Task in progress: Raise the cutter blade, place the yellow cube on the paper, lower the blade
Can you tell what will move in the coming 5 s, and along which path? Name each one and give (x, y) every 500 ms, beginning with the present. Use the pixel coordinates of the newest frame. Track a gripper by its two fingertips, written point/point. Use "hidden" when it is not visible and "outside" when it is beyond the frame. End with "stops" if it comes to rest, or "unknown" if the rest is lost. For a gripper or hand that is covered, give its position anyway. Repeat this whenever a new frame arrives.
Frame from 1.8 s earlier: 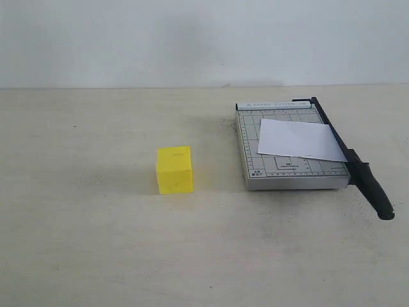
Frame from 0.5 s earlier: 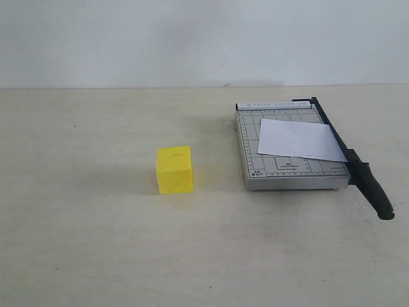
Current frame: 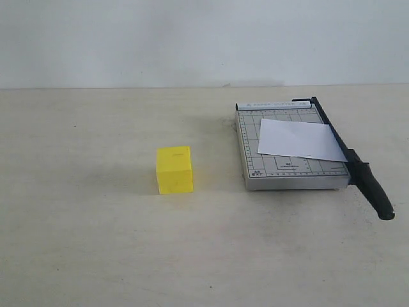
black cutter blade with handle: (359, 168) (359, 168) (359, 168) (359, 164) (361, 144) (363, 124) (366, 108) (368, 97) stops
robot's right gripper: outside (408, 130)/outside (372, 180)/outside (358, 193)/(398, 187) (378, 187)/(396, 185) (391, 122)/outside (394, 74)/outside outside outside outside outside

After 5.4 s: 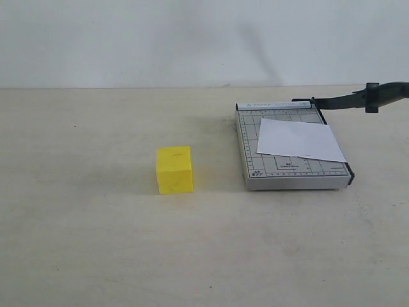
robot's left gripper: outside outside outside outside outside outside outside (143, 92)/(153, 95) (253, 84)/(262, 88) (267, 101)/(269, 102) (263, 132)/(265, 133)

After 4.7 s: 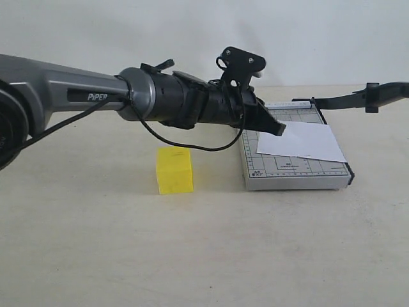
white paper sheet: (299, 139) (299, 139) (299, 139) (300, 139) (301, 139) (301, 139) (301, 139) (301, 139) (303, 138) (316, 135) (322, 135)
robot's left gripper: (266, 111)/(268, 112) (271, 127)/(273, 128) (283, 130)/(285, 131) (299, 132)/(301, 133) (316, 102)/(318, 103) (295, 90)/(297, 91) (284, 119)/(285, 121) (281, 137)/(282, 138) (279, 144)/(281, 146) (295, 142)/(297, 143) (302, 132)/(305, 133)

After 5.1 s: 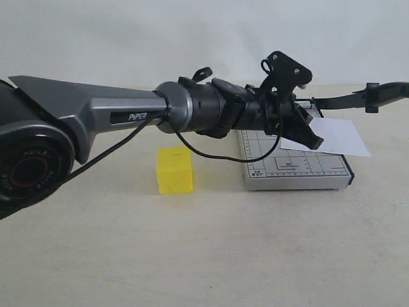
yellow cube: (174, 169) (174, 169) (174, 169) (174, 169) (174, 169) (174, 169) (174, 169) (174, 169) (179, 170) (206, 168) (259, 100)
robot's left gripper: (302, 115)/(313, 123) (170, 87)/(206, 94) (137, 93)/(177, 99) (135, 114)/(185, 115) (157, 124)/(207, 121) (162, 140)/(210, 135) (153, 159)/(202, 153) (152, 166)/(200, 161) (155, 172)/(202, 166) (195, 163)/(229, 157) (239, 98)/(274, 88)

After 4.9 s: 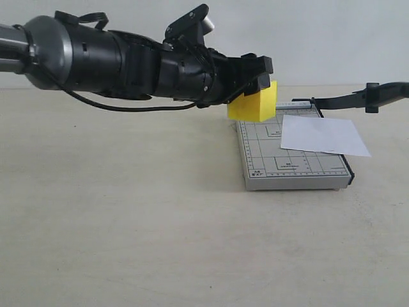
yellow cube: (252, 100) (289, 103) (305, 115) (304, 122) (303, 123) (303, 123) (302, 136) stops
robot's left gripper: (235, 93)/(270, 82) (276, 92)/(309, 81) (295, 112)/(329, 107) (290, 110)/(324, 109) (289, 110)/(324, 110) (289, 110)/(323, 110) (289, 110)/(325, 110) (298, 82)/(317, 83) (301, 79)/(303, 79) (285, 44)/(287, 45) (159, 35)/(161, 36)

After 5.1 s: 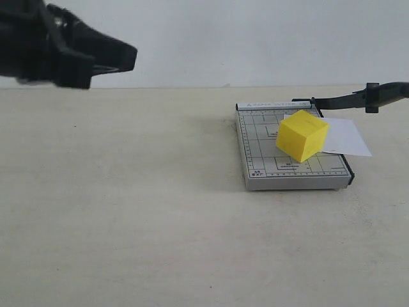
robot's left gripper: (133, 55)/(135, 56) (14, 126)/(16, 129) outside outside outside outside outside outside stops
robot's right gripper: outside outside outside outside outside outside outside outside outside outside (401, 74)/outside

